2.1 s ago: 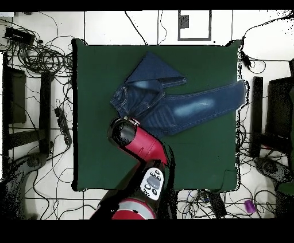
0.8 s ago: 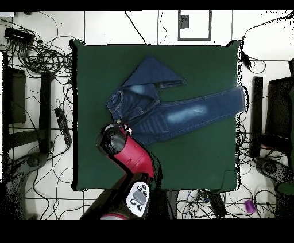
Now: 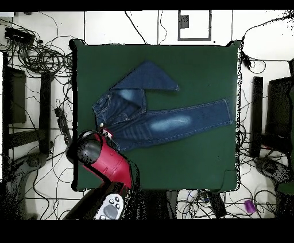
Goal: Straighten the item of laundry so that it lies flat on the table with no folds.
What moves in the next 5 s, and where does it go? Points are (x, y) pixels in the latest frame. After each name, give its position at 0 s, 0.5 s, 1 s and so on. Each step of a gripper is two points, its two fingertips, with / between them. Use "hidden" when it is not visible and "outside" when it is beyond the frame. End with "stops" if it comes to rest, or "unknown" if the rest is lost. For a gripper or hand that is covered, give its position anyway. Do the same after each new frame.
blue jeans: (152, 114) (145, 116) stops
gripper: (105, 138)/(104, 139) (100, 139)/(96, 144) (99, 140)/(94, 148) (125, 141)/(119, 148) (161, 142)/(155, 149) (188, 136)/(181, 143) (199, 120)/(193, 127) (195, 110)/(190, 117) (193, 96)/(188, 104) (194, 83)/(188, 90) (177, 74)/(172, 82)

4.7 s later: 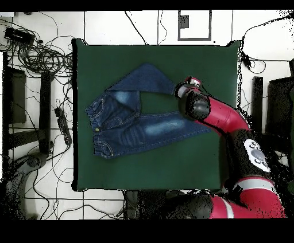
gripper: (191, 79)/(186, 87) (171, 75)/(167, 83) (164, 80)/(160, 88) (167, 84)/(163, 92) (166, 88)/(161, 96) (167, 83)/(163, 91) (162, 86)/(158, 94) (157, 83)/(153, 91) (152, 75)/(148, 84) (145, 76)/(141, 84) (134, 83)/(130, 91)

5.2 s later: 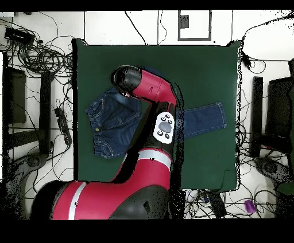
blue jeans: (145, 117) (145, 117) (145, 117) (146, 118) (148, 118) (152, 117) (155, 116) stops
gripper: (131, 82)/(127, 90) (132, 87)/(128, 94) (130, 90)/(128, 93) (130, 92)/(130, 92) (153, 96)/(153, 96) (178, 100)/(178, 100) (190, 101)/(190, 101) (190, 97)/(190, 97) (189, 97)/(189, 97) (188, 87)/(186, 92) (187, 84)/(184, 92)

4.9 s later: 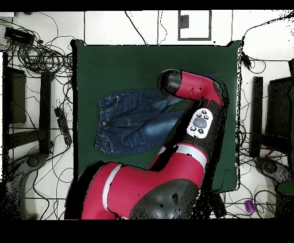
gripper: (188, 83)/(184, 91) (186, 84)/(184, 92) (197, 91)/(193, 99) (243, 108)/(239, 118) (266, 99)/(261, 109) (251, 81)/(246, 91) (235, 83)/(230, 92) (225, 85)/(220, 94) (215, 87)/(211, 95) (206, 92)/(202, 100) (200, 96)/(196, 104)

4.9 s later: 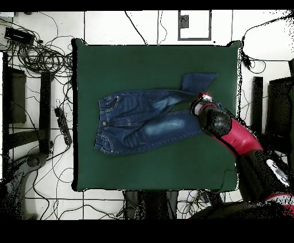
gripper: (201, 95)/(197, 103) (199, 95)/(195, 103) (191, 98)/(188, 106) (190, 100)/(188, 108) (192, 100)/(190, 108) (196, 100)/(193, 108) (212, 99)/(208, 108) (229, 87)/(225, 97) (231, 77)/(227, 87) (219, 82)/(215, 91) (209, 88)/(205, 97)

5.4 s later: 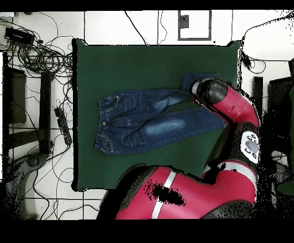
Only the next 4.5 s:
gripper: (204, 90)/(200, 98) (202, 88)/(198, 97) (204, 89)/(201, 97) (204, 90)/(200, 98) (202, 93)/(198, 101) (201, 94)/(201, 94) (201, 94)/(201, 94) (206, 92)/(206, 92) (212, 102)/(212, 102) (213, 105)/(213, 105)

